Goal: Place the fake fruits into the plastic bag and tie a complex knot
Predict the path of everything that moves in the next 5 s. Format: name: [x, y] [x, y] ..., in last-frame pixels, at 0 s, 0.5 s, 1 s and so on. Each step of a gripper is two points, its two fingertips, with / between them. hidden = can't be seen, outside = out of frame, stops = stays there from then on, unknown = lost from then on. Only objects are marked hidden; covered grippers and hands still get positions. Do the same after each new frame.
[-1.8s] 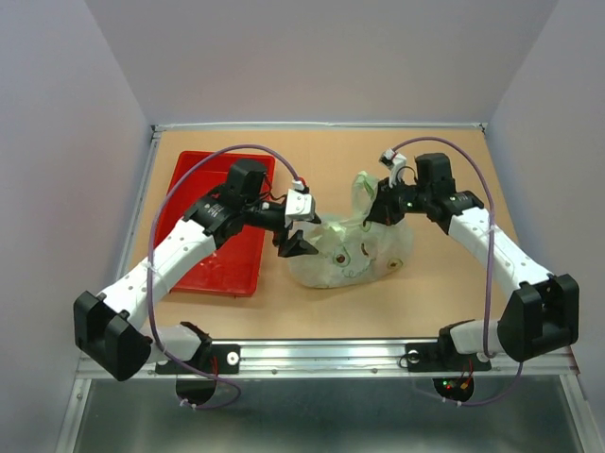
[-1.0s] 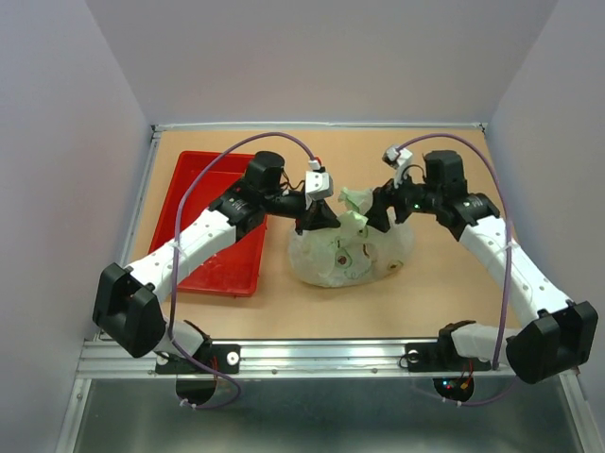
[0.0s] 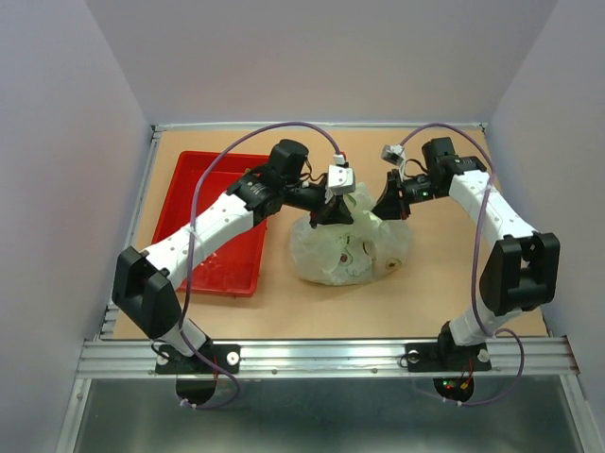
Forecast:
pale green plastic bag: [350, 243] [350, 238] [350, 236] [350, 238] [349, 239] [349, 239] [349, 238] [350, 238] [353, 238] [364, 237] [369, 243]
robot's left gripper: [353, 222]/[353, 222] [359, 211]/[359, 211] [358, 202]/[358, 202] [364, 209]/[364, 210] [328, 155]/[337, 173] [338, 162]/[348, 183] [339, 188]/[339, 188] [346, 232]/[346, 232] [354, 235]/[354, 235] [355, 217]/[355, 217] [362, 231]/[362, 231]
robot's right gripper: [366, 217]/[366, 217] [364, 223]/[364, 215] [361, 233]/[361, 219] [356, 223]/[356, 223] [356, 221]/[356, 221] [353, 223]/[353, 223] [354, 222]/[354, 222] [349, 210]/[349, 210] [352, 215]/[352, 215] [354, 224]/[354, 224] [352, 211]/[352, 211]

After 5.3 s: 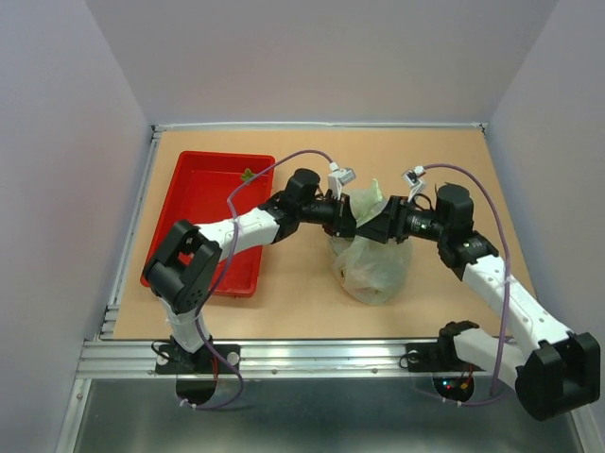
pale green plastic bag: [371, 249] [370, 248] [370, 248] [368, 248] [360, 250] [362, 249] [361, 250] [361, 254] [361, 255] [364, 259] [367, 262]
robot's left gripper: [364, 234]/[364, 234] [363, 234]/[363, 234] [363, 232]/[363, 232] [371, 227]/[371, 227] [371, 223]/[371, 223] [368, 231]/[368, 231] [371, 235]/[371, 235] [377, 232]/[377, 232] [379, 230]/[379, 230] [376, 233]/[376, 233] [377, 242]/[377, 242]
robot's right gripper: [354, 230]/[365, 228] [378, 211]/[392, 203] [382, 204]/[390, 205] [370, 238]/[378, 241] [349, 231]/[356, 234] [380, 222]/[386, 223] [372, 222]/[377, 223] [354, 220]/[364, 222] [352, 220]/[364, 223] [366, 233]/[381, 230] [383, 223]/[383, 223]

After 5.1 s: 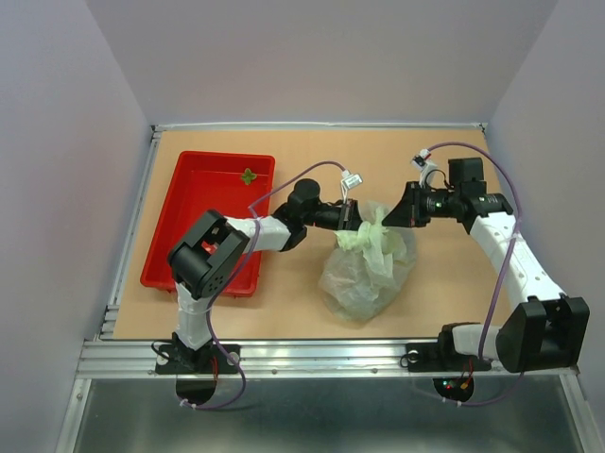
pale green plastic bag: [368, 262] [368, 262] [368, 262] [368, 262] [368, 259] [366, 251] [364, 245] [362, 247] stops
robot's left gripper: [378, 244]/[378, 244] [377, 243]/[377, 243] [377, 243]/[377, 243] [377, 243]/[377, 243] [378, 242]/[378, 242] [372, 216]/[372, 216] [371, 223]/[371, 223] [373, 225]/[373, 225] [374, 223]/[374, 223] [376, 241]/[376, 241] [378, 218]/[378, 218]
robot's right gripper: [382, 222]/[383, 222] [394, 230]/[395, 230] [386, 237]/[386, 237] [378, 232]/[385, 232] [370, 225]/[373, 225] [362, 196]/[363, 196] [392, 203]/[399, 201] [368, 232]/[380, 228] [350, 225]/[361, 228] [350, 220]/[362, 222] [356, 224]/[369, 222]

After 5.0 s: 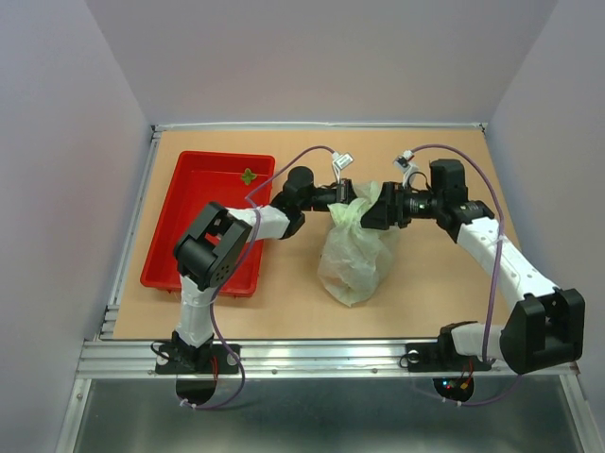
robot's left gripper: [378, 219]/[378, 219] [386, 213]/[386, 213] [387, 219]/[387, 219] [386, 226]/[386, 226] [386, 226]/[386, 226] [387, 225]/[387, 225] [387, 221]/[387, 221] [386, 228]/[386, 228] [387, 237]/[387, 237] stops
robot's right gripper: [356, 223]/[369, 221] [351, 223]/[362, 224] [350, 221]/[361, 223] [365, 234]/[380, 230] [389, 228]/[396, 227] [383, 229]/[386, 230] [365, 222]/[374, 226] [355, 219]/[365, 223] [365, 238]/[378, 235] [393, 235]/[401, 231] [392, 233]/[396, 231]

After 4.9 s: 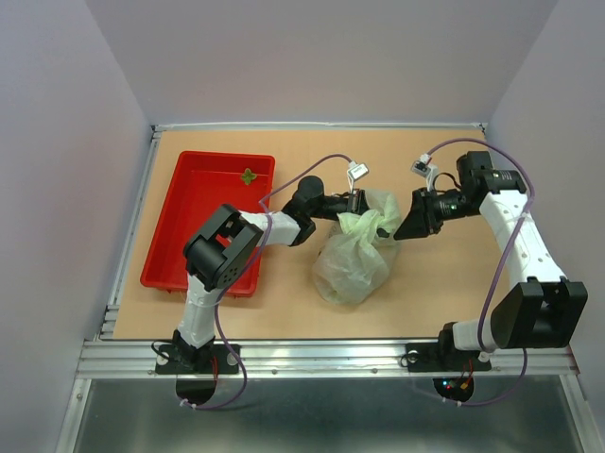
robot's left gripper: [389, 233]/[389, 233] [389, 233]/[389, 233] [389, 233]/[389, 233] [384, 234]/[385, 234] [382, 231]/[382, 231] [383, 231]/[383, 231] [379, 226]/[380, 225] [382, 222]/[382, 222] [386, 225]/[386, 225] [362, 208]/[365, 208] [326, 197]/[335, 205]
robot's right gripper: [394, 236]/[397, 234] [388, 226]/[394, 223] [384, 233]/[386, 231] stops

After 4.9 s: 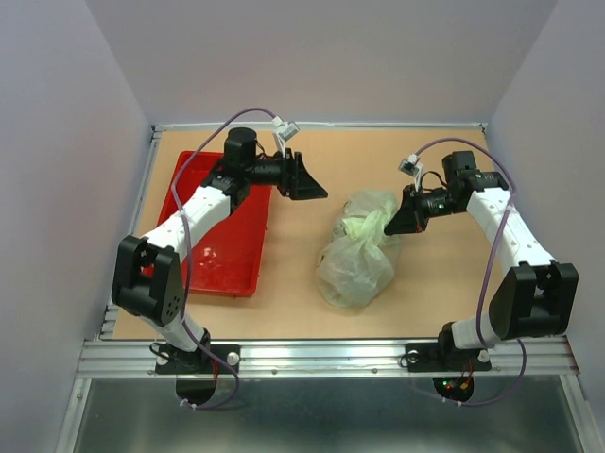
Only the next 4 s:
pale green plastic bag: [359, 249] [359, 249] [359, 249] [355, 228] [359, 225] [356, 226] [353, 222] stops
robot's left gripper: [319, 189]/[328, 195] [343, 218]/[353, 226] [356, 224]/[356, 224] [308, 197]/[308, 197] [300, 197]/[300, 197] [299, 201]/[299, 201] [294, 193]/[296, 194] [258, 154]/[283, 163] [235, 150]/[263, 156]
robot's right gripper: [383, 231]/[383, 231] [383, 231]/[383, 231] [384, 231]/[384, 231] [407, 226]/[407, 226] [433, 230]/[433, 230] [435, 236]/[435, 236] [427, 228]/[427, 228] [432, 194]/[451, 193] [431, 173]/[448, 183]

